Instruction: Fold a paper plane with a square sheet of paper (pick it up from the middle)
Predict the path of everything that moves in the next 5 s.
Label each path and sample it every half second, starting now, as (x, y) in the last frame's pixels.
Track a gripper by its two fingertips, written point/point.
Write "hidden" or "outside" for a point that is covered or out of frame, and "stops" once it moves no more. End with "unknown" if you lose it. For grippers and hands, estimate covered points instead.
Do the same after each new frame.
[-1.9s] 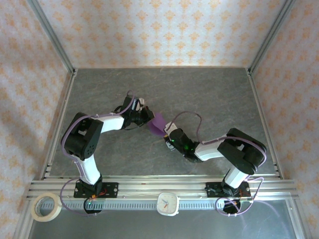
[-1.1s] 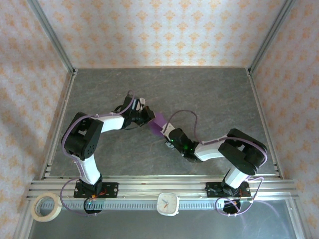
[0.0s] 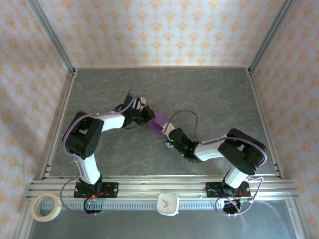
robot's left gripper: (155, 116)/(155, 116) (141, 114)/(149, 109) (141, 117)/(146, 113) (149, 119)/(150, 118) (158, 121)/(158, 120) (157, 121)/(157, 120) (154, 118)/(154, 117) (154, 120)/(154, 120) (155, 123)/(156, 123) stops
robot's right gripper: (168, 133)/(168, 133) (165, 135)/(165, 135) (161, 135)/(161, 135) (161, 134)/(161, 134) (160, 134)/(161, 134) (159, 136)/(159, 136) stops

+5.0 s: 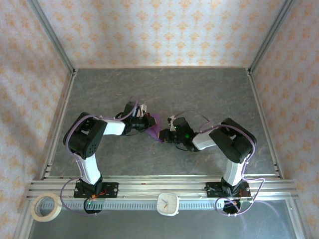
robot's right gripper: (158, 136)/(158, 136) (159, 136)/(159, 136) (159, 135)/(159, 135) (159, 135)/(159, 135) (158, 135)/(159, 136) (159, 139)/(160, 139) (160, 140)/(161, 140) (160, 140)/(161, 141) (160, 141)/(161, 141) (160, 142)/(160, 142) (160, 144)/(161, 144)

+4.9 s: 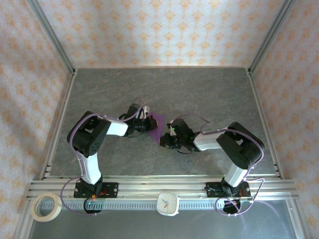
robot's right gripper: (160, 144)/(160, 144) (163, 136)/(163, 136) (153, 133)/(153, 133) (155, 137)/(155, 137) (157, 139)/(157, 139) (158, 143)/(158, 143) (158, 145)/(158, 145) (161, 148)/(161, 148) (157, 139)/(157, 139) stops

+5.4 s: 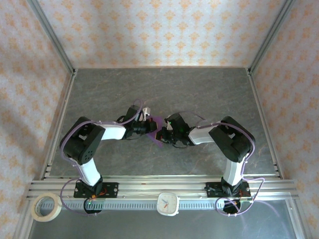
robot's left gripper: (157, 127)/(157, 127) (157, 129)/(157, 129) (156, 128)/(157, 128) (157, 128)/(157, 128) (157, 128)/(157, 128) (156, 128)/(156, 128) (154, 129)/(154, 129) (154, 129)/(154, 128) (155, 128)/(155, 128) (161, 135)/(161, 135) (155, 129)/(155, 129)
robot's right gripper: (156, 138)/(156, 138) (158, 138)/(158, 138) (157, 137)/(157, 137) (158, 138)/(158, 138) (157, 138)/(157, 138) (163, 149)/(163, 149) (160, 139)/(160, 139) (155, 136)/(155, 136) (161, 141)/(161, 141) stops

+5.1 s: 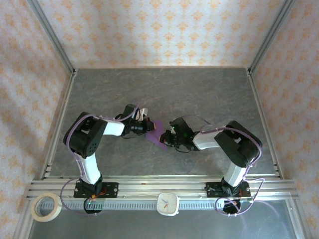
robot's left gripper: (154, 128)/(154, 128) (147, 120)/(147, 120) (152, 122)/(152, 122) (154, 127)/(154, 126) (154, 126)/(154, 126) (154, 126)/(154, 126) (154, 126)/(154, 126) (154, 126)/(154, 126) (154, 126)/(154, 126) (155, 125)/(155, 125) (155, 118)/(156, 118)
robot's right gripper: (160, 141)/(160, 141) (160, 141)/(160, 141) (161, 142)/(161, 142) (161, 141)/(161, 141) (156, 137)/(156, 137) (166, 148)/(166, 148) (158, 138)/(158, 138) (168, 153)/(168, 153) (157, 134)/(157, 135) (162, 143)/(162, 143) (162, 143)/(162, 143)

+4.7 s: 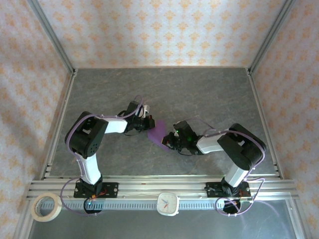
robot's left gripper: (155, 125)/(155, 125) (159, 123)/(159, 123) (152, 126)/(152, 126) (145, 115)/(145, 115) (159, 129)/(160, 129) stops
robot's right gripper: (162, 143)/(162, 143) (162, 143)/(162, 143) (163, 143)/(163, 143) (163, 143)/(163, 143) (163, 143)/(163, 143) (163, 141)/(165, 143) (167, 148)/(171, 150) (168, 149)/(172, 152) (168, 149)/(172, 152) (167, 148)/(171, 151) (166, 145)/(169, 148)

